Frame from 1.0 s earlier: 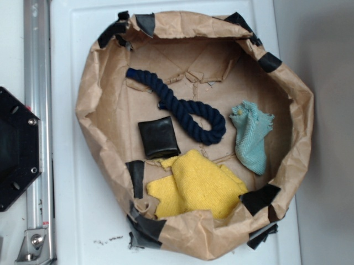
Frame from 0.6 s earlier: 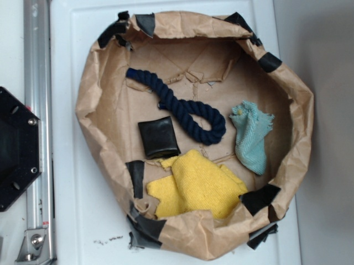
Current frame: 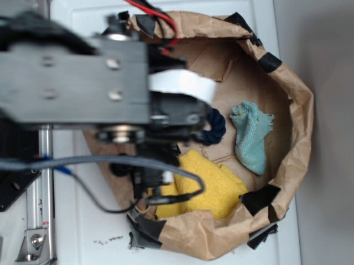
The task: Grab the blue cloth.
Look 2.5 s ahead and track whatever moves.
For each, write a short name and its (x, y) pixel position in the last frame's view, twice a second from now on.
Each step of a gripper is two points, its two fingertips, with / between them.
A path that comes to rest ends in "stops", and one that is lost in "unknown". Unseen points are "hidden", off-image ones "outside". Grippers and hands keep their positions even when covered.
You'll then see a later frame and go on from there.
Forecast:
light blue cloth: (251, 135) (251, 135) (251, 135) (249, 129) (246, 121) (235, 108)
black robot gripper: (161, 176)/(161, 94) (212, 165)/(212, 93) (240, 159)/(240, 104) (247, 135)/(245, 119) (236, 125)/(236, 112) (217, 113)/(216, 96)

